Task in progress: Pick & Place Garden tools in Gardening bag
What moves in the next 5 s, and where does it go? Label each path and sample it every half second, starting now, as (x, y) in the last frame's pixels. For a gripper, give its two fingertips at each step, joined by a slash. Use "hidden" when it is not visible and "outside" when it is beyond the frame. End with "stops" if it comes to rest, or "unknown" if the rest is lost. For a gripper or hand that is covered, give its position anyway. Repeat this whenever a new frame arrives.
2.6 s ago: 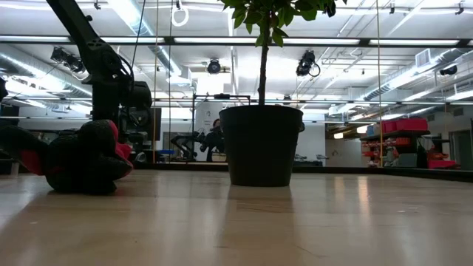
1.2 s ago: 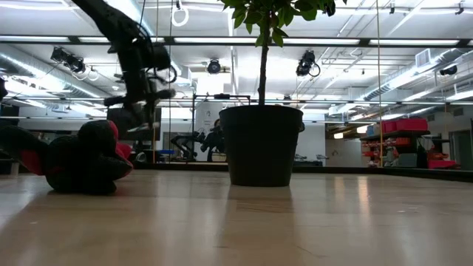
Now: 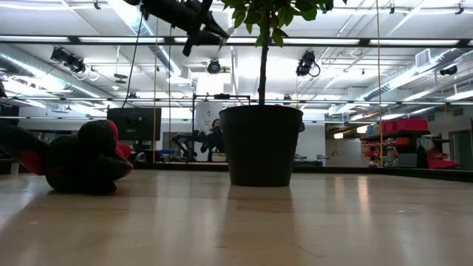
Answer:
robot's left gripper: (225, 42)/(227, 38) (238, 15)/(239, 11) (242, 5)/(243, 1) (243, 3)/outside (244, 1)/outside outside outside outside outside stops

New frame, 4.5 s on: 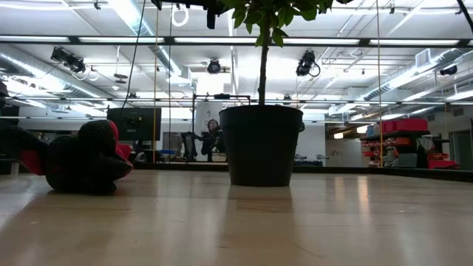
flat wooden stick: hidden hidden hidden hidden hidden (276, 49) (274, 55) (271, 65) (267, 75) (262, 84) (259, 90)
robot's left gripper: (246, 0)/outside (246, 3)/outside outside outside outside outside outside stops
robot's right gripper: outside outside outside outside (263, 0)/(263, 3) (264, 9)/(264, 11) (273, 36)/(273, 38) (275, 51)/(276, 53) (260, 70)/(260, 71) (249, 83)/(250, 84) (249, 86)/(252, 88)

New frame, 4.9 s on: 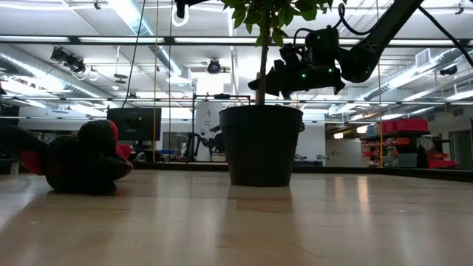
black slotted garden tool: hidden hidden hidden hidden hidden hidden hidden (162, 8) (161, 13) (159, 18) (155, 27)
robot's left gripper: outside outside outside outside outside outside (200, 3)/(200, 3) outside (186, 2)/(186, 2) (180, 3)/(180, 3) (181, 13)/(181, 13)
robot's right gripper: (249, 85)/(251, 87) (248, 85)/(253, 90) (248, 75)/(252, 81) (266, 56)/(269, 61) (296, 38)/(297, 41) (309, 30)/(309, 30) (310, 34)/(310, 34) stops

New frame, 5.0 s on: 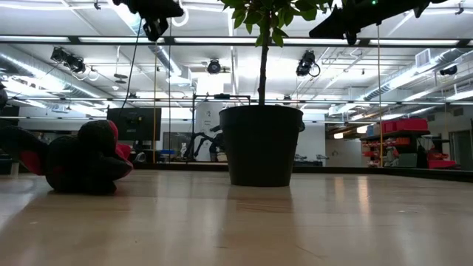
black slotted garden tool: (155, 27) (137, 47) (135, 44) (118, 34) (88, 18) (44, 19) (7, 35) hidden hidden hidden hidden
robot's left gripper: (181, 13)/(181, 13) (156, 34)/(156, 34) (143, 25)/(143, 25) (129, 19)/(129, 19) outside outside outside outside outside outside outside
robot's right gripper: (310, 35)/(310, 35) (310, 35)/(310, 35) (310, 35)/(310, 35) (308, 31)/(308, 31) (307, 24)/(307, 24) stops

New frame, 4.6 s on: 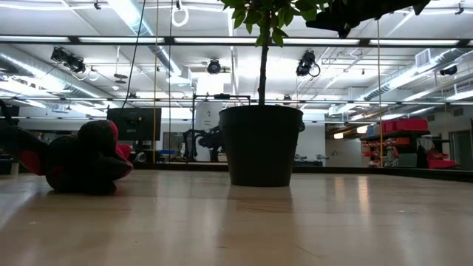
black slotted garden tool: hidden hidden hidden hidden hidden hidden hidden hidden hidden (156, 62) (181, 43)
robot's left gripper: outside outside outside outside outside outside outside outside (77, 64)/(70, 61) (145, 73)/(144, 71) (187, 49)/(188, 46)

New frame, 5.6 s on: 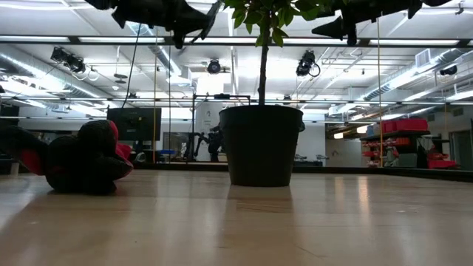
black slotted garden tool: (210, 20) (217, 22) (222, 9) hidden hidden hidden hidden hidden hidden hidden hidden
robot's left gripper: (209, 25)/(209, 21) (218, 26)/(217, 22) (221, 4)/outside outside (242, 6)/(242, 1) outside outside outside outside outside outside
robot's right gripper: (306, 18)/(312, 32) (299, 14)/(306, 30) (286, 6)/(292, 23) outside/(289, 14) (283, 13)/(289, 14) (287, 38)/(286, 22) (281, 31)/(279, 13) (272, 25)/(271, 7) (263, 28)/(262, 8) (261, 27)/(260, 8) (260, 23)/(259, 7)

